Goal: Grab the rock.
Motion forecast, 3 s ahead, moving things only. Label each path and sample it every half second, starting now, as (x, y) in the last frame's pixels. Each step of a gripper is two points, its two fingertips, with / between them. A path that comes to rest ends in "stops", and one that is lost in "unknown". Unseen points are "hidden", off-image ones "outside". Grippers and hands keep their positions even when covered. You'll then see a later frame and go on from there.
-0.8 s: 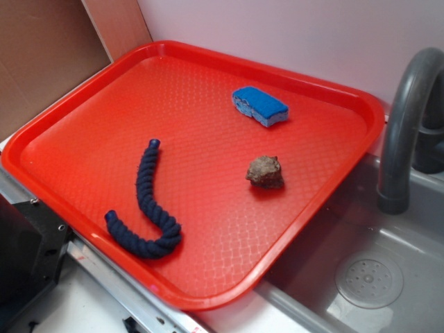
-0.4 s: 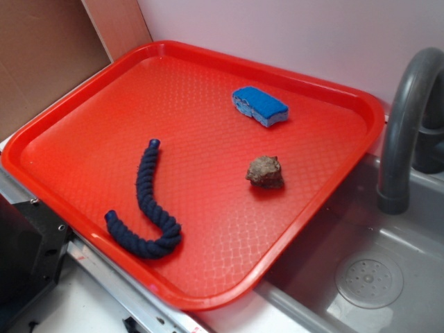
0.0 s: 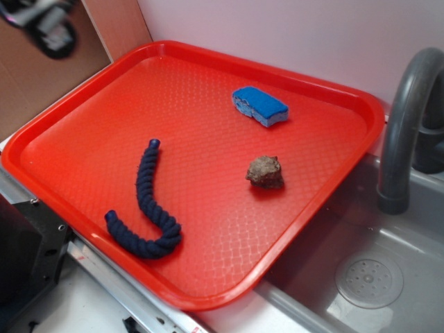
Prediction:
brown rock: (265, 172) (265, 172) (265, 172) hidden (265, 172) (253, 161) (205, 110)
robot's right gripper: (36, 23)/(65, 46) (156, 68)/(191, 100) (214, 116)/(247, 151) (244, 149)/(271, 191) (257, 157)/(284, 200) (260, 162)/(278, 187) (208, 106)/(231, 126)

